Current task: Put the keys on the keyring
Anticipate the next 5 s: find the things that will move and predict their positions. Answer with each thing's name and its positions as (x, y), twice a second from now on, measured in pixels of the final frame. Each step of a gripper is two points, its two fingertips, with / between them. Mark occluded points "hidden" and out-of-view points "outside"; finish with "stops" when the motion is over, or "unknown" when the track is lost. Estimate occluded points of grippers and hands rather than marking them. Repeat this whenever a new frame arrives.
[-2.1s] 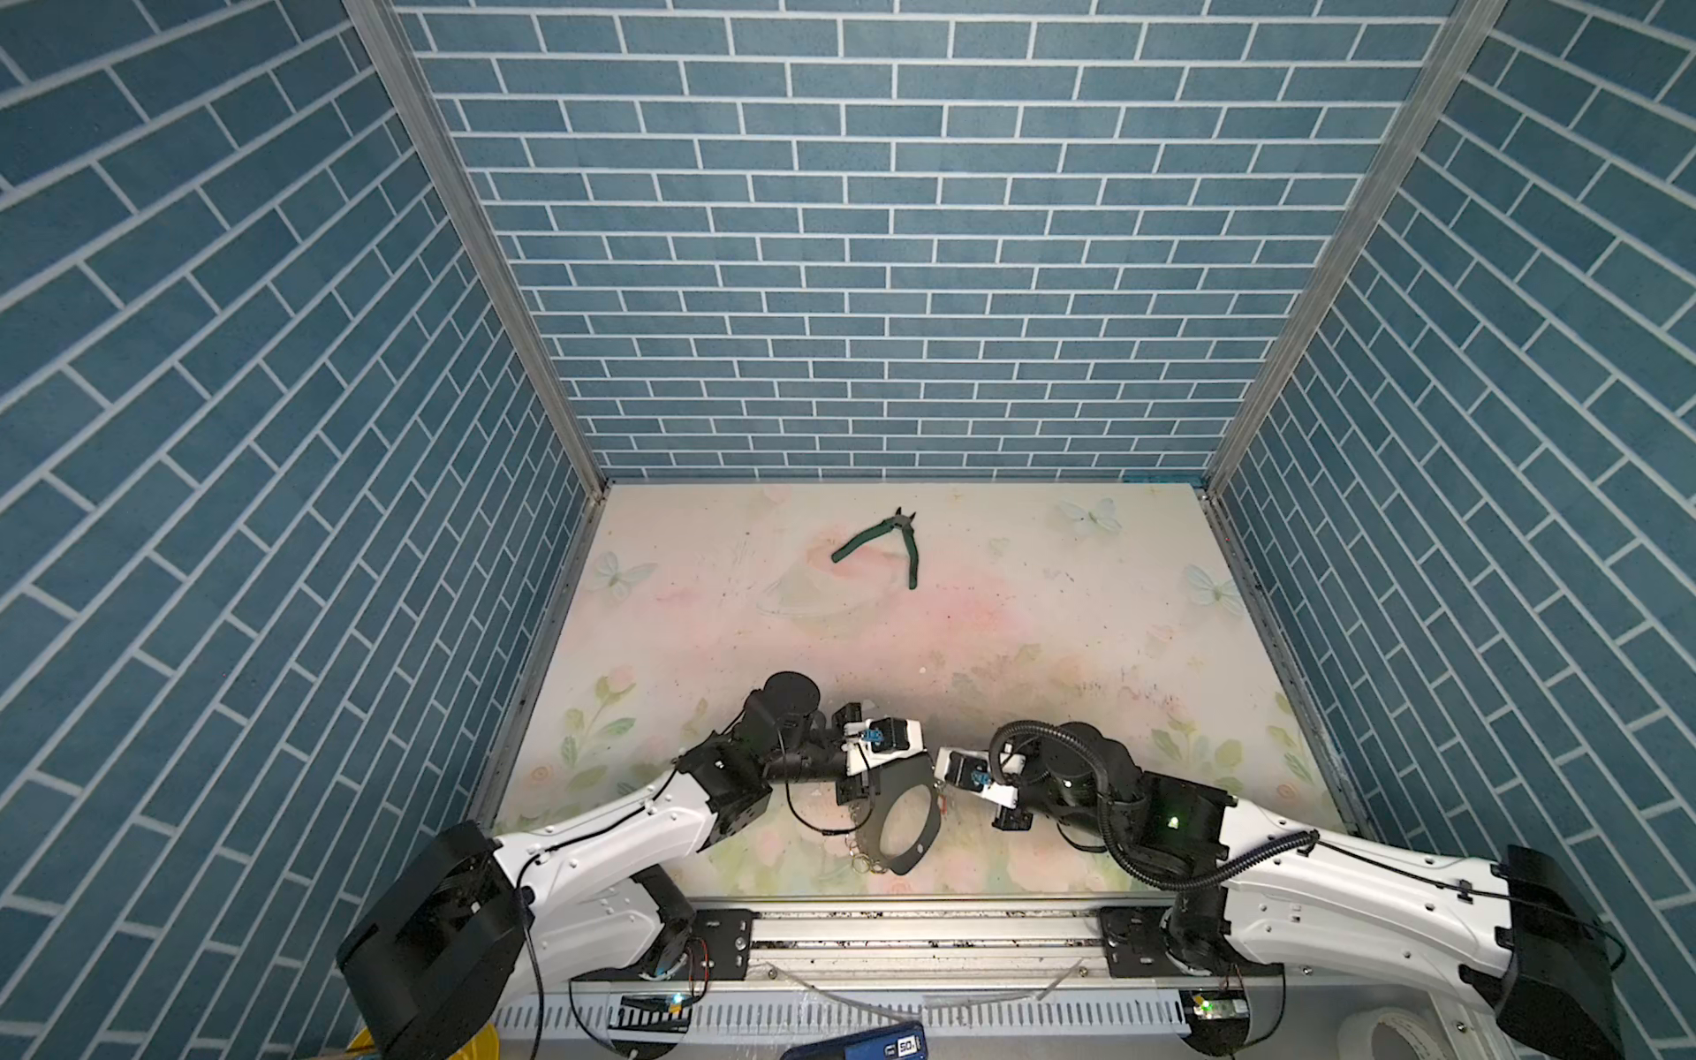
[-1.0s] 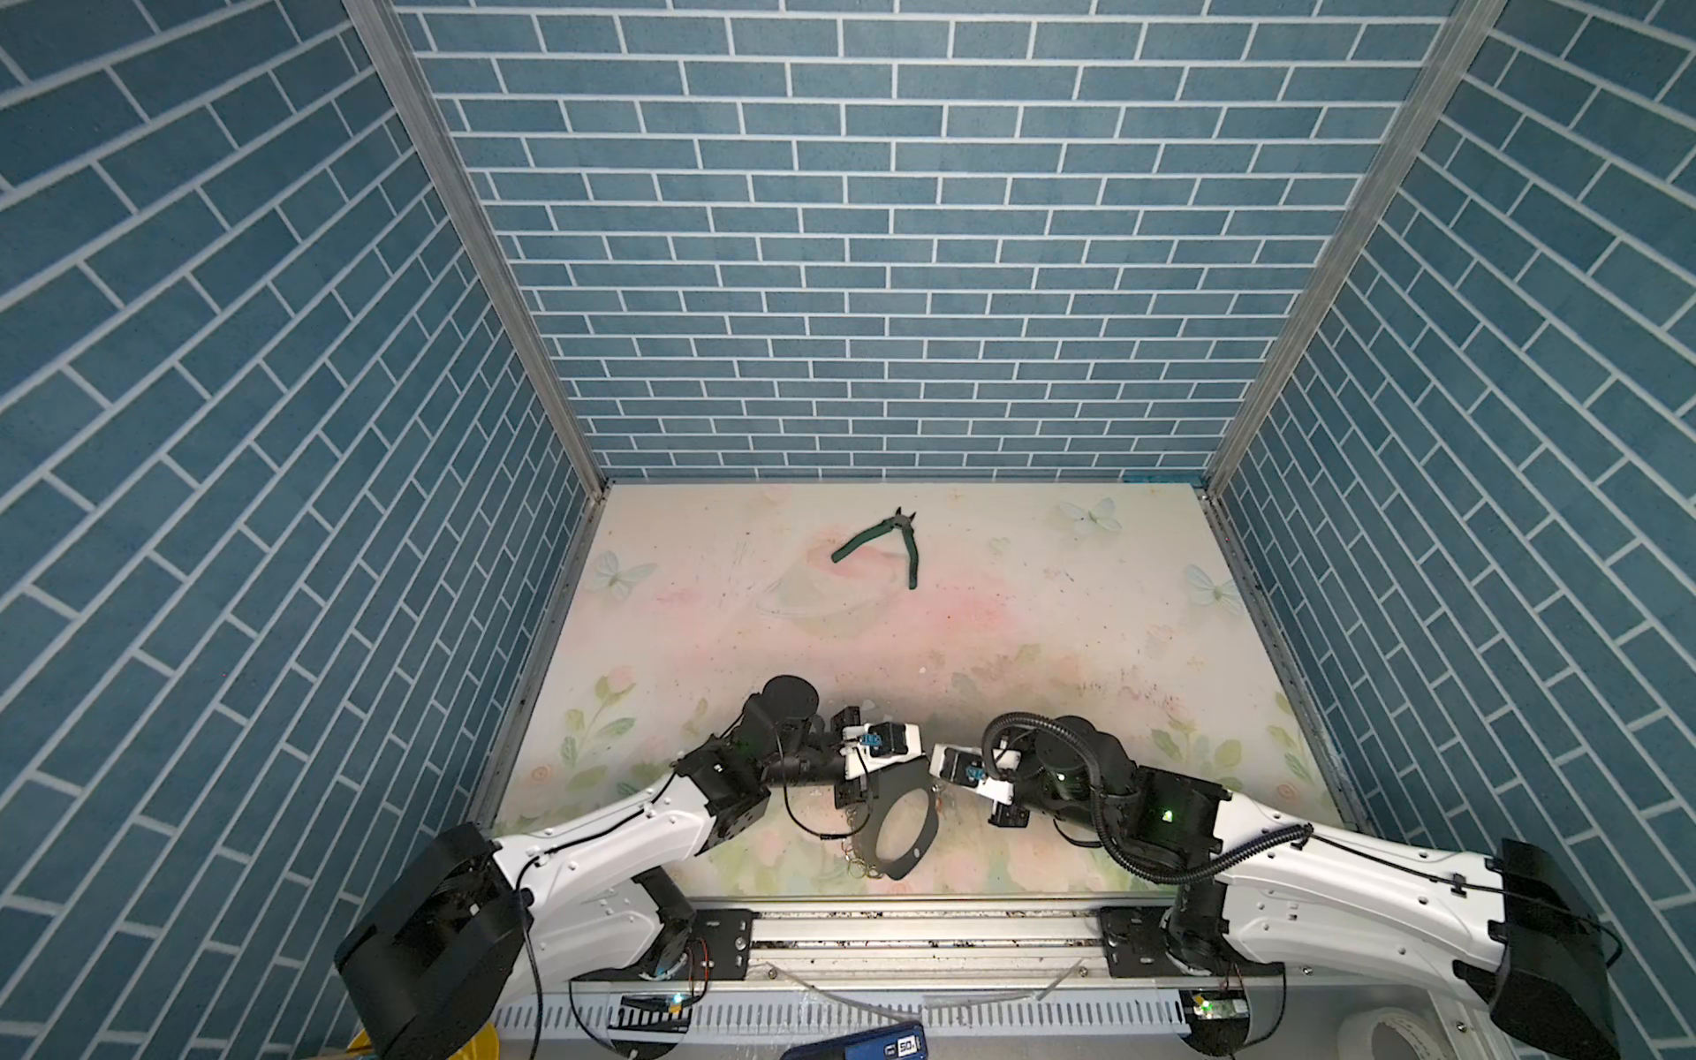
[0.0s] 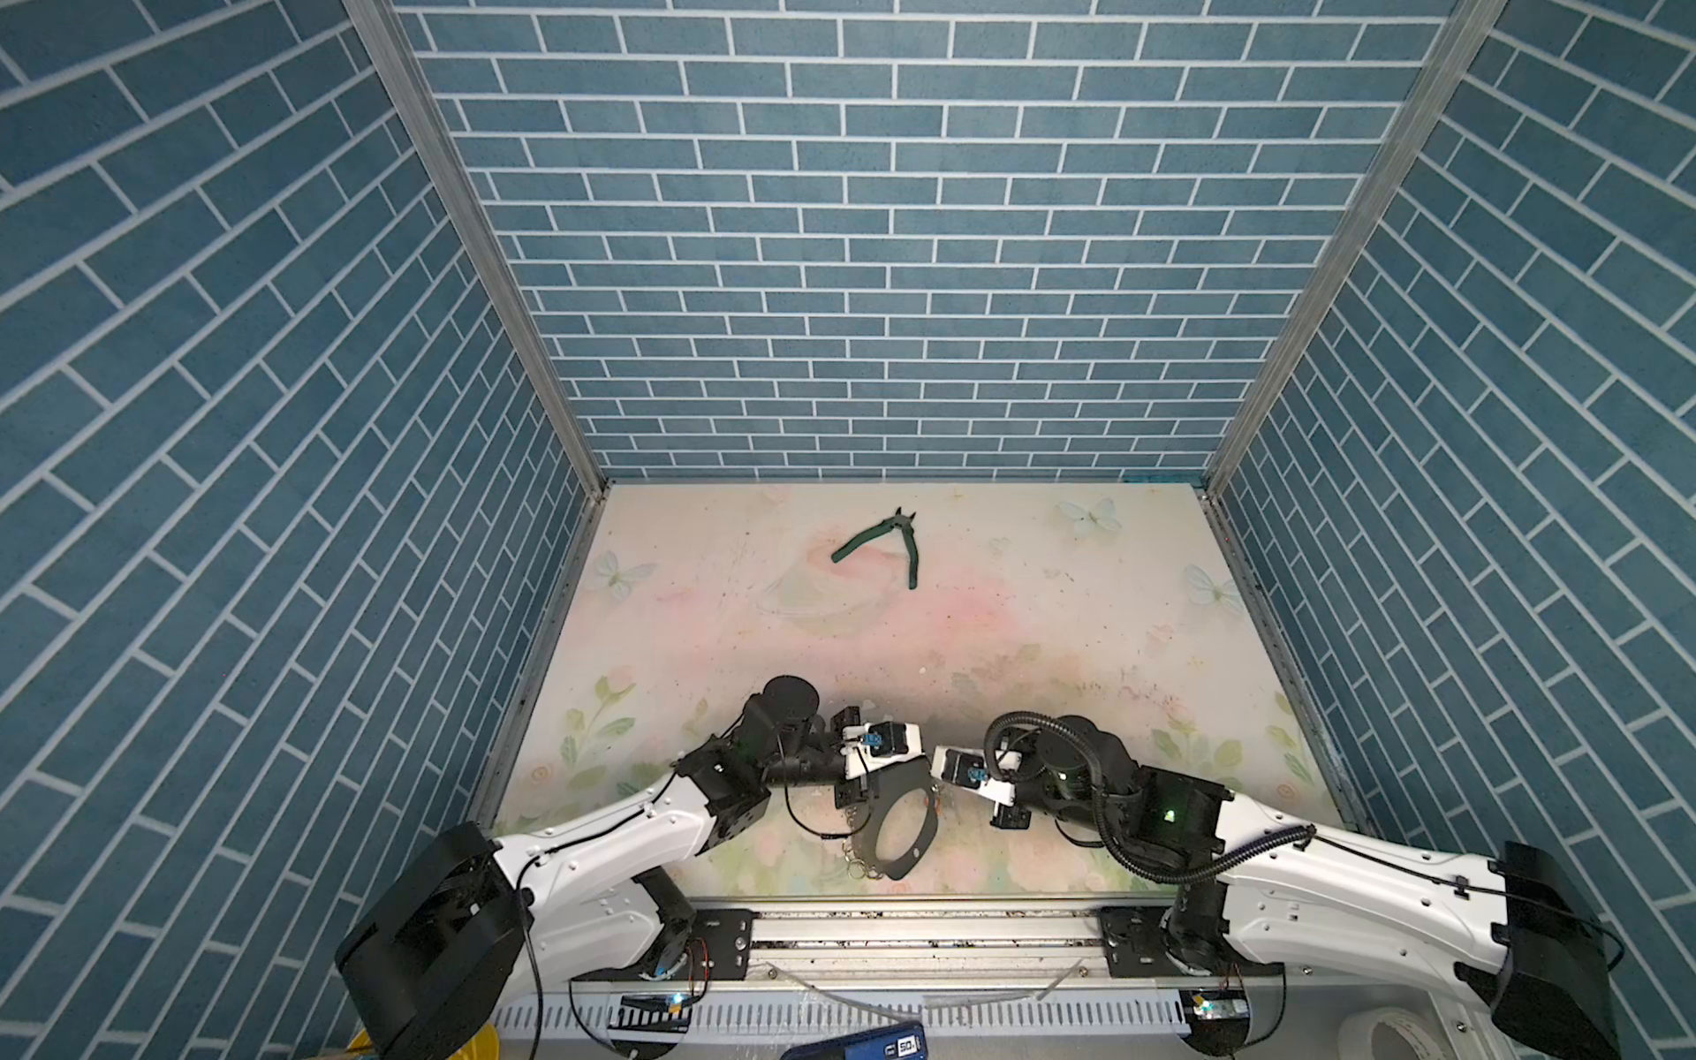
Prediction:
robot's right gripper: (945, 759)/(945, 759) (940, 757)/(940, 757) (943, 728)/(943, 727) (945, 721)/(945, 720) (940, 719)/(940, 719) (949, 738)/(951, 733) (961, 741)/(964, 733) (955, 756)/(958, 747) (951, 757)/(953, 752) stops

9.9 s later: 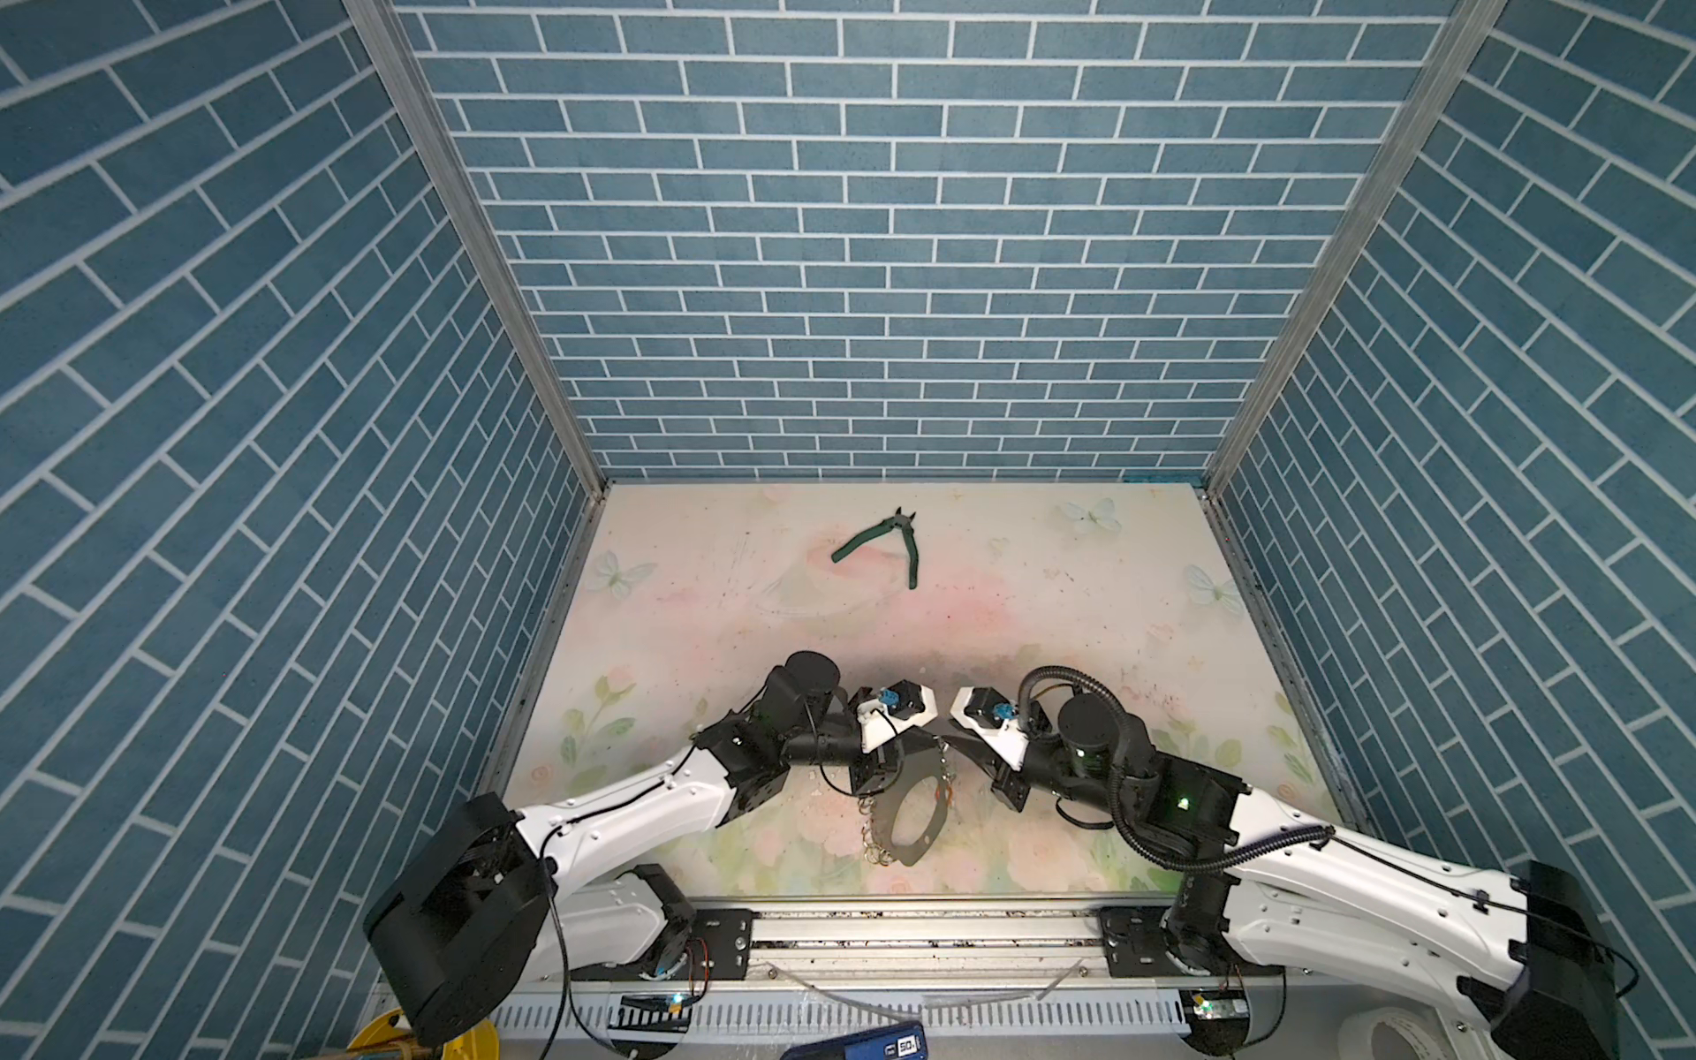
metal keyring plate with small rings: (906, 803) (904, 814) (904, 816) (900, 811) (895, 799) (901, 794) (911, 783) (919, 752) stops
key with green tag: (943, 779) (939, 799) (936, 805) (930, 802) (921, 798) (925, 785) (925, 764) (930, 749) (933, 741) (937, 737) (936, 753)
key with red tag: hidden (936, 819) (936, 821) (928, 818) (916, 814) (922, 802) (928, 774) stops
robot's left gripper: (936, 742)/(936, 743) (936, 763)/(936, 764) (933, 765)/(933, 766) (934, 766)/(934, 767) (933, 765)/(933, 766) (931, 758)/(931, 759) (923, 731)/(926, 749) (918, 700)/(926, 718) (924, 697)/(926, 700) (928, 702)/(929, 704) (932, 717)/(933, 719)
robot's right gripper: (944, 738)/(950, 726) (957, 743)/(964, 726) (944, 772)/(948, 755) (944, 775)/(946, 766) (948, 768)/(948, 766) (954, 749)/(955, 748) (951, 707)/(951, 706) (940, 692)/(941, 691) (932, 696)/(933, 695) (937, 706)/(939, 703) (952, 745)/(956, 731)

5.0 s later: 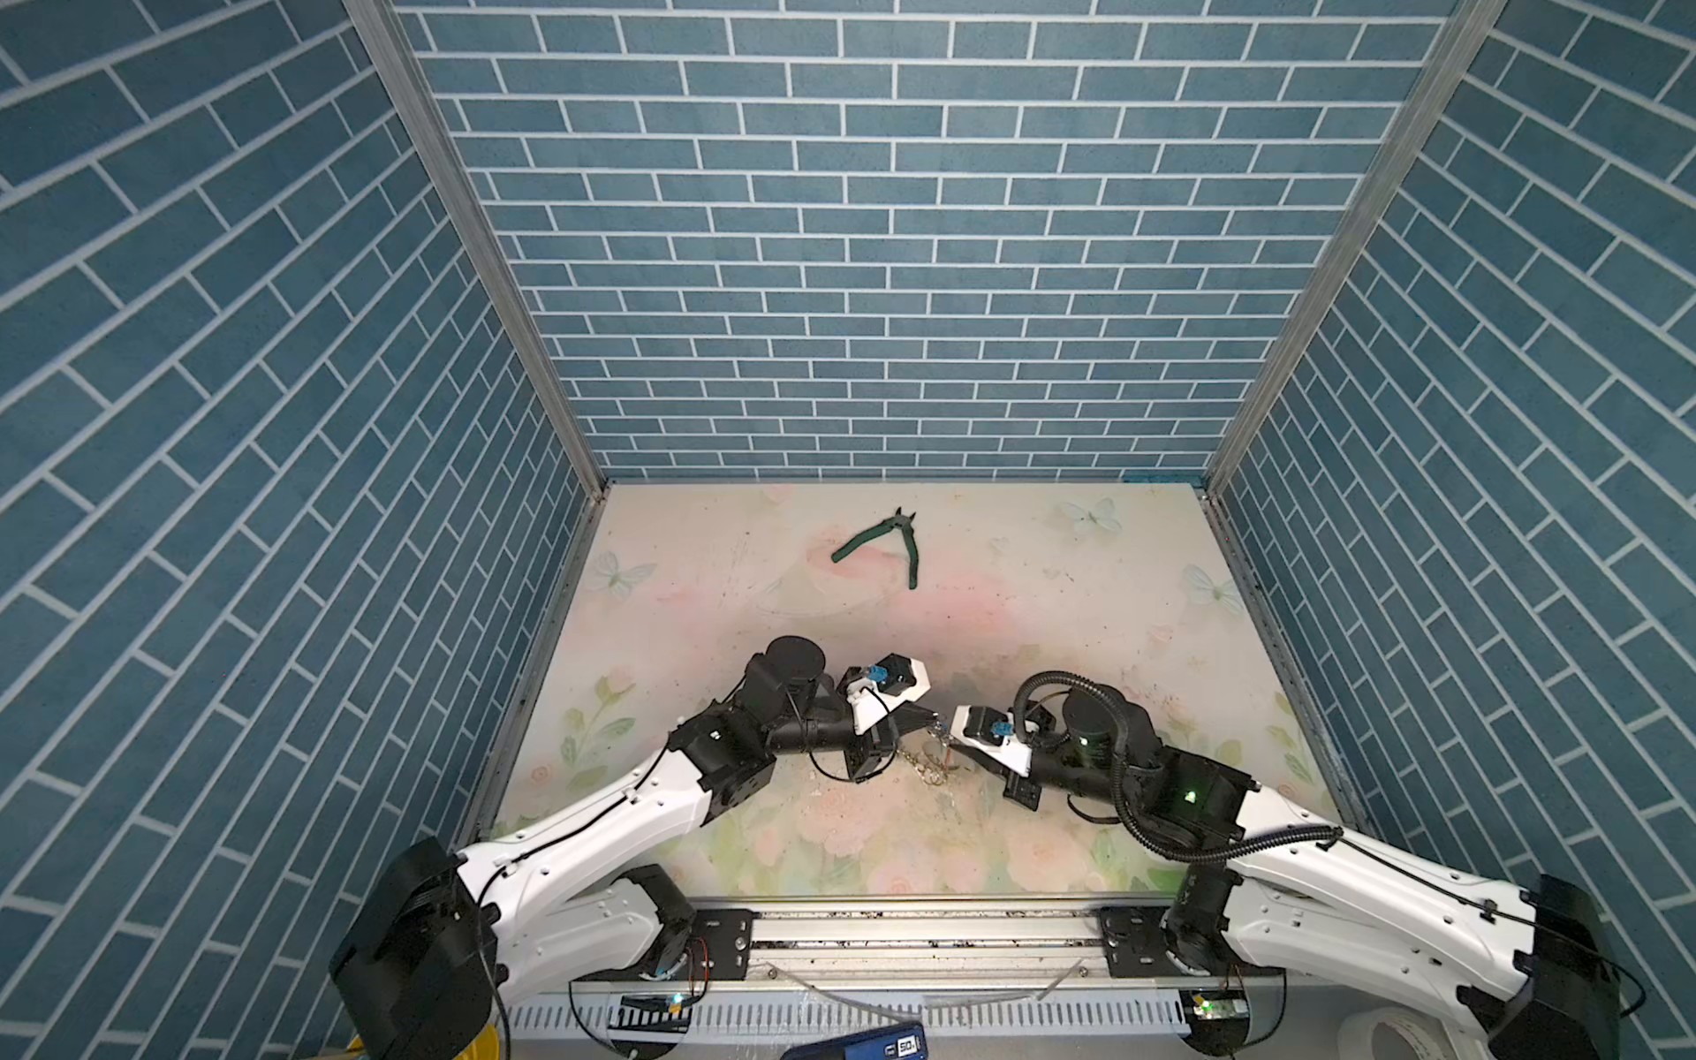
metal keyring plate with small rings: (925, 747) (932, 752) (935, 755) (950, 750) (949, 743) (954, 745) (965, 734) (983, 721) stops
key with red tag: (936, 766) (940, 771) (943, 771) (971, 751) hidden hidden hidden hidden (1020, 731) stops
robot's left gripper: (932, 717)/(933, 719) (937, 731)/(937, 734) (939, 735)/(940, 738) (937, 718)/(940, 727) (935, 717)/(938, 731) (907, 689)/(919, 706) (919, 731)/(943, 758) (945, 742)/(971, 772) (967, 745)/(992, 779) (984, 744)/(1007, 786) (992, 749)/(1018, 793)
robot's right gripper: (952, 745)/(956, 731) (950, 738)/(953, 723) (947, 733)/(947, 732) (950, 707)/(950, 707) (952, 698)/(952, 698) (972, 691)/(972, 691) (986, 666)/(986, 666) (1018, 656)/(1019, 656) (1052, 670)/(1052, 670) (1038, 677)/(1038, 677) (1035, 672)/(1035, 672)

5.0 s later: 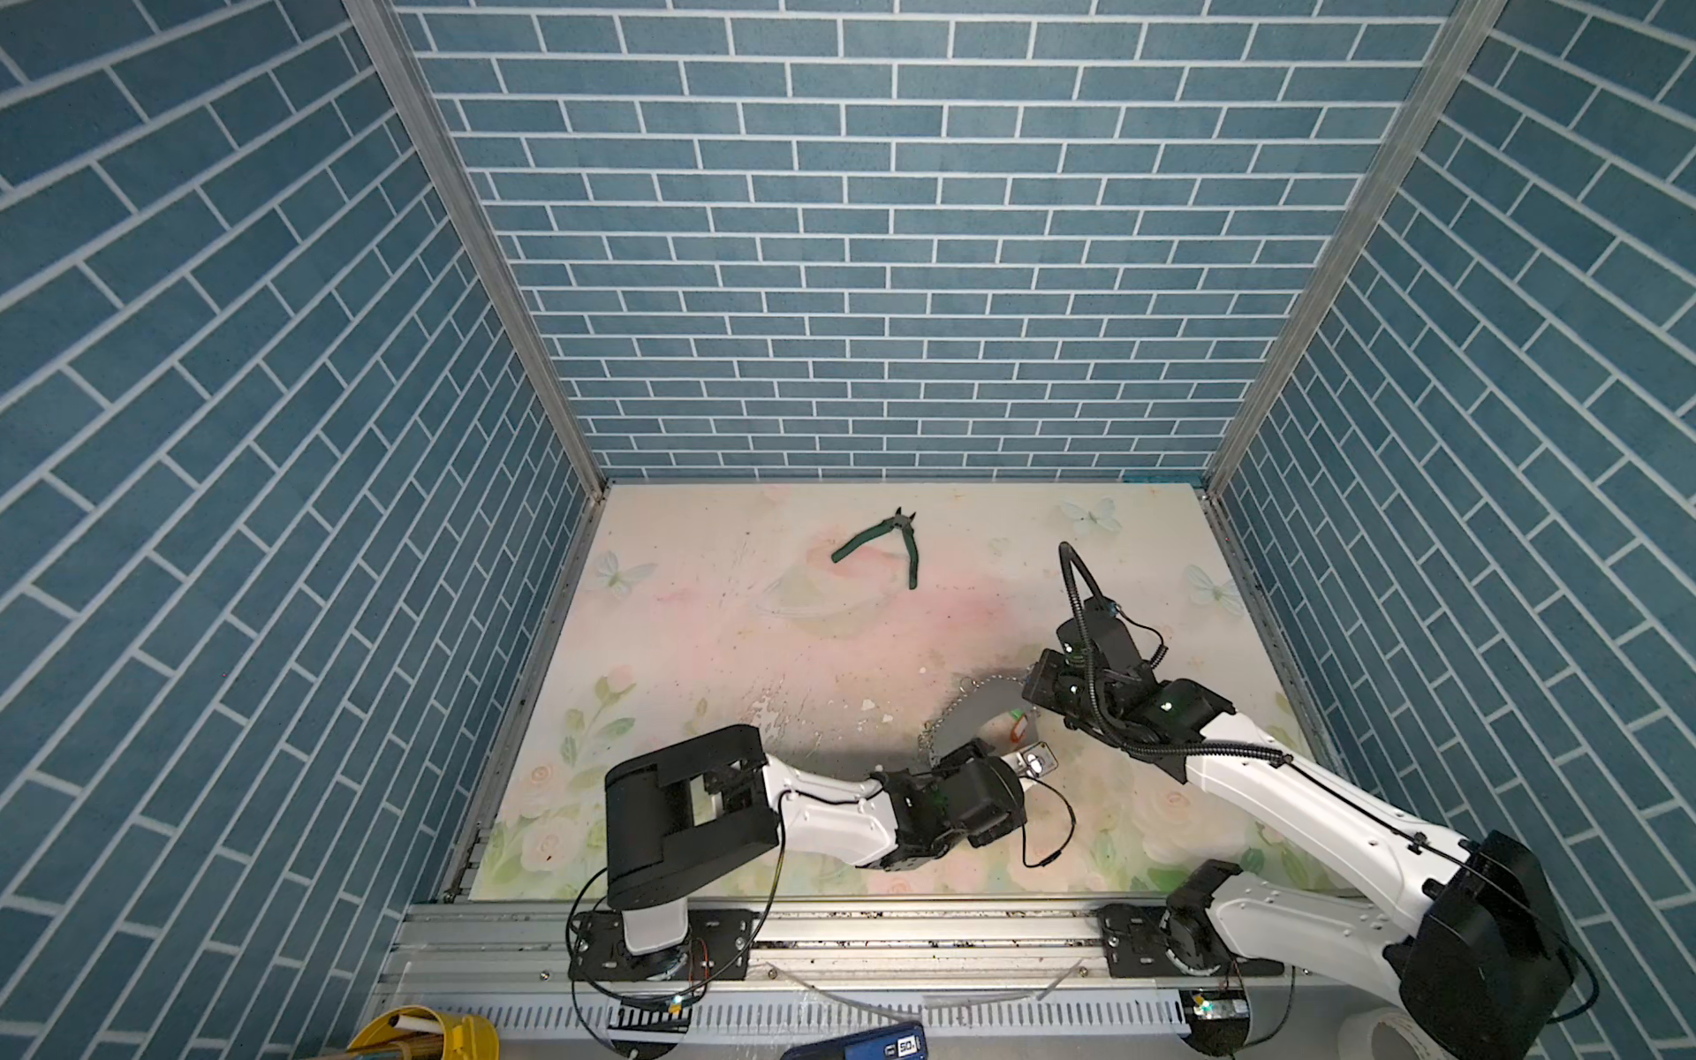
metal keyring plate with small rings: (983, 723) (978, 718) (975, 710) (978, 694) (970, 700) (872, 705) (847, 637) (833, 667) (840, 721) (897, 723) (901, 727)
key with red tag: (1018, 729) hidden hidden hidden hidden (928, 705) hidden hidden hidden hidden hidden
robot's left gripper: (991, 749)/(1017, 793) (978, 740)/(992, 761) (975, 734)/(979, 739) (970, 711)/(971, 713) (956, 703)/(957, 704) (882, 683)/(882, 685) (818, 624)/(818, 626) (779, 653)/(780, 653) (799, 703)/(800, 704) (881, 651)/(882, 652) (869, 728)/(870, 729)
robot's right gripper: (1035, 672)/(1035, 672) (1039, 673)/(1039, 674) (1040, 676)/(1040, 676) (1045, 672)/(1045, 672) (1076, 656)/(1111, 665) (1102, 651)/(1139, 658) (1108, 659)/(1146, 666) (1114, 670)/(1154, 677) stops

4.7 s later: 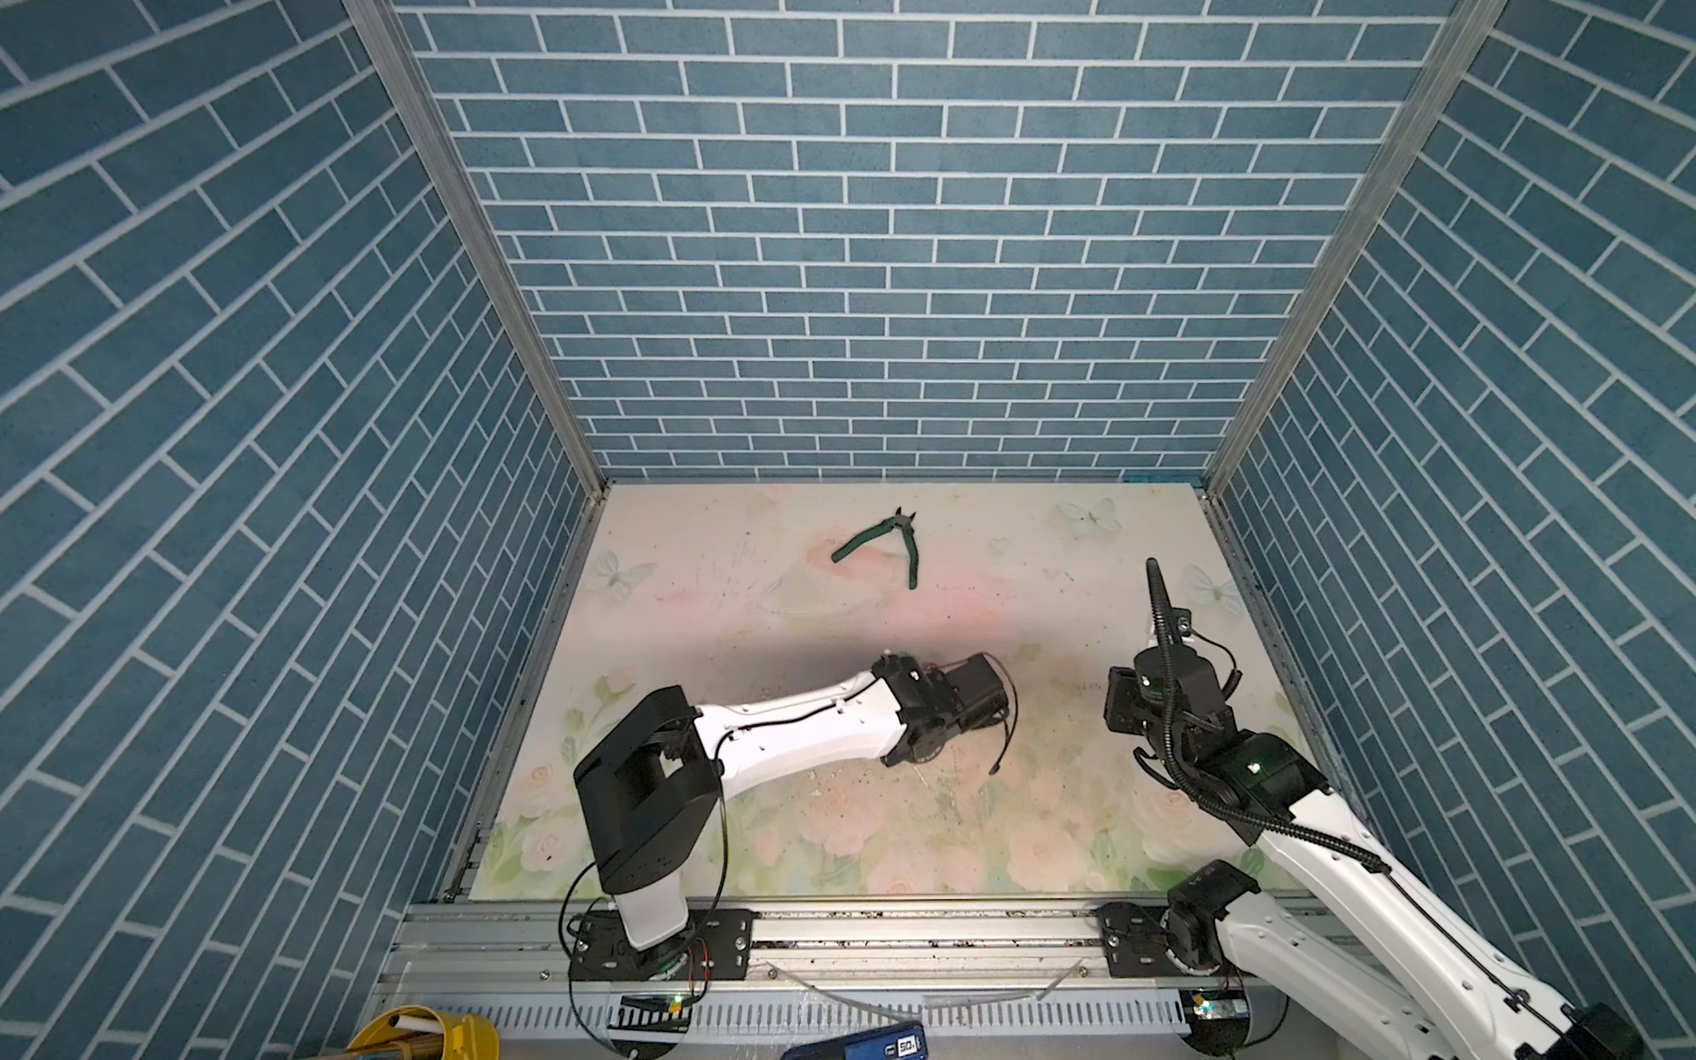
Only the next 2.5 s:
metal keyring plate with small rings: (920, 723) (888, 730) (856, 736) (837, 739) stops
robot's left gripper: (879, 698)/(879, 699) (856, 742)/(862, 759) (790, 651)/(847, 695) (684, 646)/(744, 665) (669, 625)/(734, 633) (653, 623)/(719, 621)
robot's right gripper: (1114, 672)/(1155, 677) (1113, 673)/(1153, 678) (1140, 658)/(1191, 667) (1133, 650)/(1183, 653) (1135, 634)/(1197, 641) (1139, 627)/(1203, 638)

